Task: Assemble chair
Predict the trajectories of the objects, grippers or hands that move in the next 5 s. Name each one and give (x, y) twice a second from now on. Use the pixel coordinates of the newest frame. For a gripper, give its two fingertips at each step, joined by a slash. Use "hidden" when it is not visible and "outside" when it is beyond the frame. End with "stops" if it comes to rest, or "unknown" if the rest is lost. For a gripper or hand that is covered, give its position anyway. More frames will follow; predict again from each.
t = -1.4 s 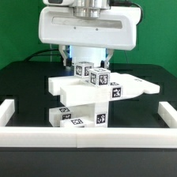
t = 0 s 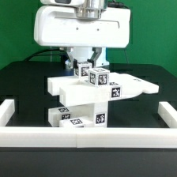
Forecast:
gripper: (76, 67)/(88, 67) (76, 67)/(89, 68) (78, 67)/(89, 69) (81, 66)/(90, 69) (76, 65)/(95, 70) (72, 66)/(100, 70) (71, 66)/(101, 68) (70, 67)/(98, 67) (76, 67)/(87, 67) (76, 67)/(88, 67) (78, 66)/(90, 68)

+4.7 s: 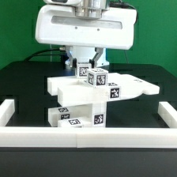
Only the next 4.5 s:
white chair assembly: (98, 96) (98, 97) (97, 97) (97, 97) (97, 97) (97, 97) (97, 97) (96, 97) (90, 99) (84, 99)
gripper: (76, 67)/(89, 67) (78, 66)/(90, 68) (80, 66)/(90, 68) (72, 65)/(98, 69) (71, 66)/(101, 68) (71, 67)/(98, 67) (71, 67)/(95, 66) (78, 67)/(88, 67) (77, 66)/(90, 67) (77, 66)/(90, 68)

